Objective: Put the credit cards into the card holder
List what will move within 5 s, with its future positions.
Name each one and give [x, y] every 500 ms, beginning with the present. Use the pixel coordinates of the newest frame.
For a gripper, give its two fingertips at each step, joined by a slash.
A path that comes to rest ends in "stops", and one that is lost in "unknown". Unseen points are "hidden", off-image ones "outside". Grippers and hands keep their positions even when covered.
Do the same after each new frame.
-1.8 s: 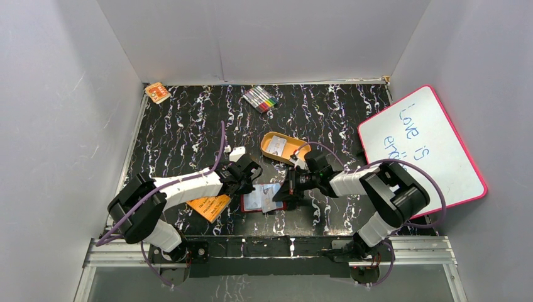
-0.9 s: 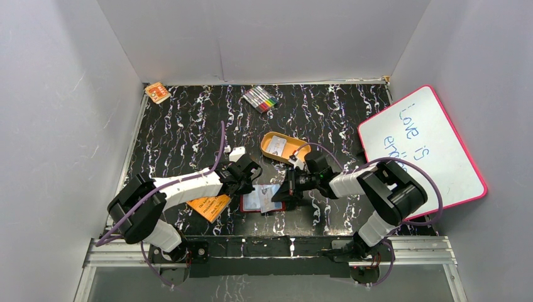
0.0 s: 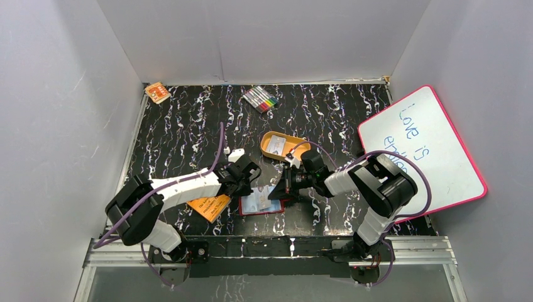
silver credit card: [264, 197] [264, 197] [264, 197] [263, 198] [261, 199] [259, 200] [255, 201] stops
robot's left gripper: [247, 192]/[247, 192] [238, 193]/[249, 192] [229, 199]/[236, 198] [231, 208]/[232, 208] [235, 206]/[236, 206] [237, 206]/[237, 206] [239, 205]/[239, 205] [239, 205]/[239, 205] [238, 206]/[238, 206] [234, 198]/[241, 197] [229, 202]/[237, 201]
robot's right gripper: [269, 197]/[269, 197] [269, 196]/[269, 196] [269, 197]/[269, 197] [267, 199]/[267, 199] [266, 201]/[266, 201] [262, 202]/[262, 202] [259, 204]/[259, 204] [257, 204]/[259, 205] [261, 196]/[271, 199] [285, 198]/[300, 200] [291, 202]/[292, 202]

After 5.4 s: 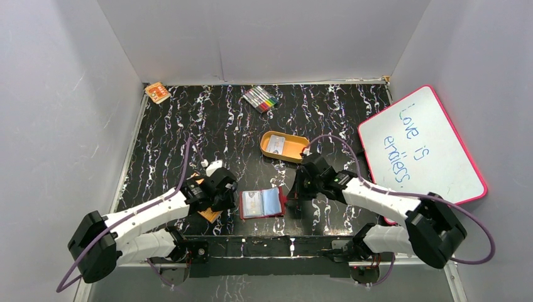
robot's left gripper: [229, 205]/[235, 204] [243, 204]/[244, 204] [234, 199]/[241, 198] [228, 197]/[238, 195] [225, 196]/[239, 192] [235, 194]/[250, 192] [239, 198]/[250, 197] [247, 196]/[247, 196] [246, 196]/[246, 196] [246, 197]/[246, 197] [235, 199]/[245, 197]
robot's right gripper: [289, 197]/[289, 197] [271, 195]/[271, 195] [257, 194]/[257, 194] [239, 197]/[248, 197] [246, 187]/[259, 185] [261, 204]/[269, 204] [261, 204]/[272, 204] [262, 210]/[274, 213] [256, 206]/[267, 212] [251, 209]/[258, 213] [256, 209]/[257, 210]

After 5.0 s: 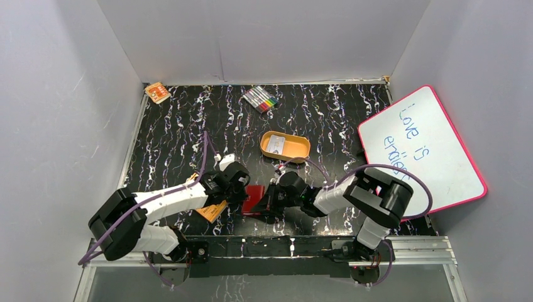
red card holder: [254, 201] [270, 153] [289, 117] [280, 115] [282, 111] [281, 110] [278, 111] [266, 140] [252, 171] [251, 183] [257, 186]
robot's left gripper: [245, 196]/[245, 196] [217, 149]/[237, 141] [245, 132]/[261, 127] [257, 123]/[271, 118] [256, 125]/[271, 119] [262, 118]/[274, 113] [273, 114]/[276, 113] [257, 115]/[259, 114] [223, 145]/[225, 146] [240, 183]/[240, 185] [245, 186]/[246, 188]
robot's right gripper: [254, 211]/[254, 211] [275, 159]/[278, 158] [302, 123]/[304, 121] [296, 118]/[298, 116] [300, 112]/[302, 110] [296, 113]/[298, 112] [296, 114]/[298, 112] [276, 133]/[288, 116] [284, 136]/[299, 121] [281, 151]/[282, 135] [281, 158]/[279, 148]

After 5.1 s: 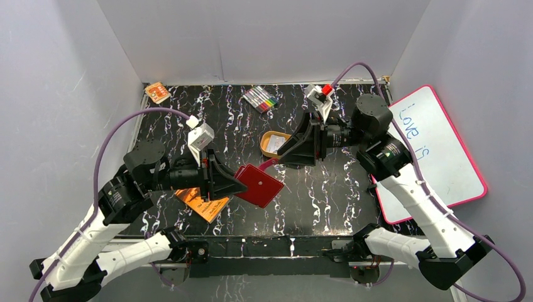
red card holder: [258, 186] [259, 186] [260, 186] [260, 186] [259, 183] [260, 175] [264, 178] [264, 182] [261, 191] stops
robot's left gripper: [247, 184]/[248, 186] [248, 184]/[249, 186] [248, 185]/[249, 187] [248, 184]/[249, 186] [247, 184]/[248, 186] [251, 174]/[252, 175] [256, 178]/[257, 179] [256, 184]/[257, 185] [252, 189]/[253, 191] stops
robot's right gripper: [279, 160]/[277, 152] [279, 160]/[277, 150] [278, 158]/[277, 151] [276, 158]/[275, 154] [276, 156]/[276, 156] [278, 152]/[278, 152] [284, 156]/[284, 156] [281, 164]/[284, 157] [276, 165]/[277, 159] stops

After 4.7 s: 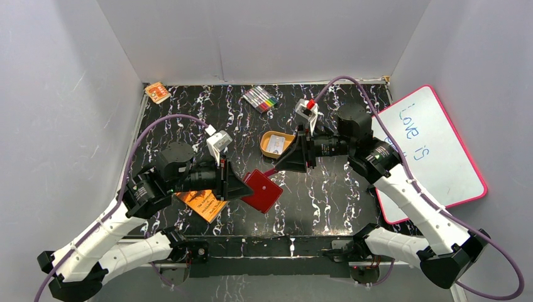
red card holder: [261, 191] [261, 191] [261, 191] [261, 187] [262, 182] stops
robot's left gripper: [252, 190]/[253, 191] [251, 190]/[252, 191] [251, 189]/[252, 191] [251, 186]/[252, 187] [255, 178]/[257, 179] stops
robot's right gripper: [275, 166]/[277, 160] [276, 167]/[276, 163] [275, 167]/[275, 167] [277, 168]/[277, 168] [275, 171]/[275, 171] [272, 170]/[272, 170] [268, 173]/[268, 173] [266, 175]/[266, 175] stops

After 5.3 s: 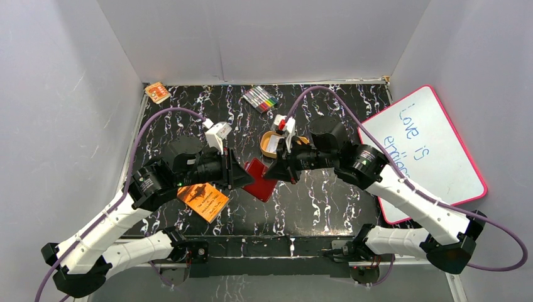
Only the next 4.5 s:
red card holder: [261, 179] [259, 180] [258, 179] [250, 190] [244, 184] [241, 175] [242, 169] stops
robot's left gripper: [253, 179]/[254, 179] [253, 179]/[255, 180] [254, 176]/[255, 177] [241, 184]/[243, 185] [240, 192]/[240, 194] [239, 179]/[242, 193] [244, 170]/[247, 180] [249, 168]/[249, 169] [242, 165]/[243, 166] [246, 169]/[247, 169]
robot's right gripper: [264, 176]/[264, 176] [259, 184]/[259, 184] [261, 192]/[262, 188] [274, 197]/[278, 172] [258, 200]/[258, 183] [252, 189]/[252, 188] [253, 173]/[253, 172] [255, 175]/[255, 170] [274, 165]/[279, 153] [259, 161]/[264, 154]

